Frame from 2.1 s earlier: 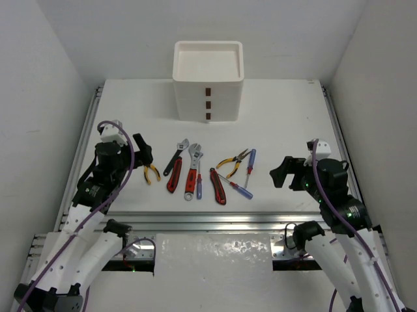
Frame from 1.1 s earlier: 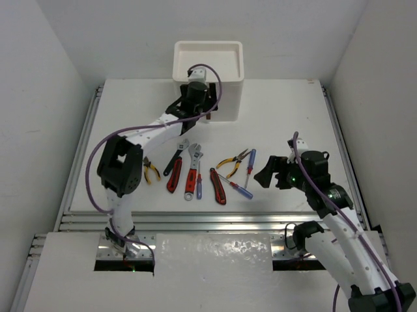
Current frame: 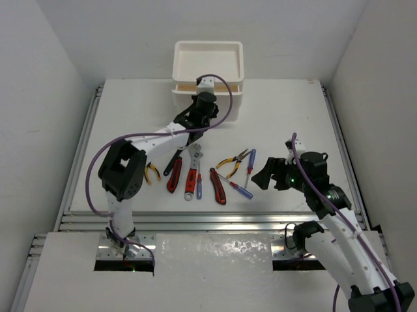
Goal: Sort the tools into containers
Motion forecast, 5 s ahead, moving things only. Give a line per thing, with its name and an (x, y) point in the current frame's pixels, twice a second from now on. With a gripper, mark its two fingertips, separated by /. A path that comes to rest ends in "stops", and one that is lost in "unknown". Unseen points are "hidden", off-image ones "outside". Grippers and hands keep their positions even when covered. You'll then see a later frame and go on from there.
white top drawer: (208, 92) (204, 103) (206, 104) (206, 104) (206, 104) (206, 104) (206, 104) (206, 104) (206, 105) (205, 107) (205, 110)
blue and red screwdriver A: (236, 187) (236, 187) (236, 187) (236, 187) (234, 190) hidden (195, 86) hidden (215, 106) (215, 110) (215, 113)
robot's left gripper: (207, 103)/(207, 103) (205, 117)/(205, 117) (193, 119)/(216, 118) (148, 145)/(171, 137) (126, 159)/(150, 152) (123, 161)/(148, 154) (115, 159)/(139, 151) (120, 157)/(144, 151) stops
robot's right gripper: (252, 178)/(270, 177) (252, 178)/(270, 177) (251, 178)/(269, 181) (240, 190)/(250, 186) (237, 198)/(240, 196) (220, 157)/(223, 155) (205, 83)/(208, 79) (214, 82)/(223, 71) (236, 102)/(255, 96) (258, 141)/(277, 143) (252, 155)/(264, 157)

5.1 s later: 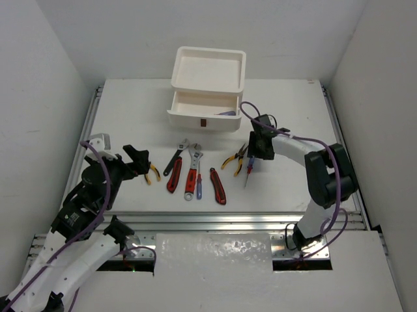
blue and red screwdriver B: (250, 166) (254, 169) (241, 151) (224, 130) (209, 111) (203, 111) stops
small blue and red screwdriver: (199, 181) (199, 181) (199, 181) (199, 181) (199, 181) (199, 181) (200, 181) (200, 180) (194, 148) (186, 112) hidden
robot's right gripper: (252, 156)/(263, 158) (254, 162)/(258, 163) (247, 130)/(249, 130) (206, 77)/(207, 74) (201, 102)/(211, 80) (204, 150)/(221, 139) (200, 185)/(213, 180) (198, 186)/(202, 184) (197, 171)/(199, 170) (193, 91)/(195, 89) (196, 108)/(205, 92)

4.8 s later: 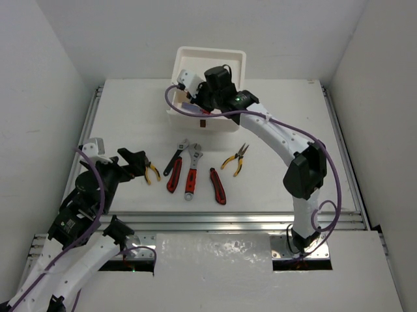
white top drawer: (205, 111) (206, 110) (207, 109) (209, 107) (209, 101) (209, 101) (209, 101) (208, 98) (203, 92) (206, 87) (208, 84)
blue and red screwdriver B: (202, 111) (203, 107) (204, 103) (205, 99) (208, 101) (208, 101) (208, 100) (206, 98) (202, 92) hidden hidden
robot's right gripper: (197, 101)/(199, 98) (203, 98)/(206, 94) (215, 141)/(217, 140) (218, 120)/(221, 119) (214, 113)/(216, 113) (209, 118)/(218, 116) (209, 111)/(210, 111) (207, 109)/(207, 109) (201, 103)/(201, 103) (206, 94)/(206, 94) (207, 91)/(209, 90)

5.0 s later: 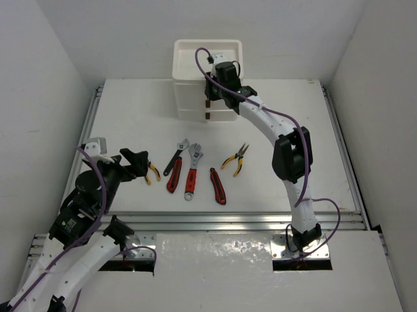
white middle drawer: (208, 98) (208, 98) (208, 98) (208, 100) (212, 112) (210, 116) stops
red and black utility knife A: (218, 187) (218, 187) (218, 187) (218, 187) (218, 187) (218, 187) (218, 187) (218, 187) (218, 187) (215, 183) (209, 177)
robot's right gripper: (207, 91)/(209, 90) (206, 104)/(217, 101) (204, 105)/(214, 104) (207, 105)/(209, 105) (213, 124)/(213, 124) (209, 130)/(209, 130) (203, 135)/(224, 132) (203, 161)/(222, 155) (208, 182)/(223, 176) (216, 190)/(222, 187) (205, 175)/(210, 170)

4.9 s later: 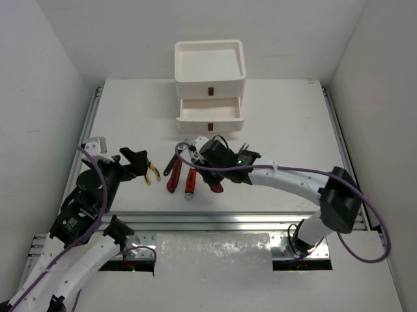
red and black utility knife A: (209, 177) hidden hidden (208, 105) (208, 105) (208, 105) (208, 105) (208, 105) hidden hidden (208, 104)
red and black utility knife B: (175, 175) (175, 175) (175, 175) (175, 175) (175, 175) (175, 175) (177, 176) (180, 176) (194, 118) hidden (206, 113)
robot's left gripper: (121, 156)/(145, 151) (120, 156)/(144, 151) (120, 156)/(144, 151) (117, 157)/(141, 151) (113, 158)/(136, 151) stops
robot's right gripper: (206, 179)/(211, 175) (196, 110)/(199, 103) (203, 111)/(209, 92) (175, 132)/(196, 119) (172, 172)/(191, 166) (169, 171)/(185, 167) (173, 173)/(182, 170) (177, 178)/(183, 175) (192, 113)/(197, 108) (198, 110)/(204, 93) (209, 120)/(227, 111)

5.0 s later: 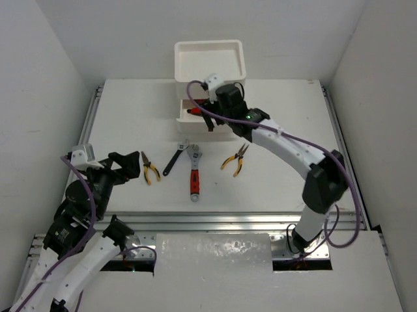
white middle drawer: (210, 116) (210, 116) (210, 113) (205, 105) (205, 99) (206, 95) stops
red and black utility knife B: (206, 113) (206, 113) (206, 111) (202, 101) (199, 96) hidden hidden hidden hidden hidden hidden
robot's right gripper: (207, 116)/(225, 106) (208, 137)/(220, 134) (209, 126)/(212, 125) (203, 116)/(205, 116) (207, 107)/(207, 107) (207, 101)/(210, 100) (209, 110)/(220, 105) (206, 122)/(226, 116) (194, 114)/(213, 112) (200, 115)/(214, 114) (208, 112)/(208, 112)

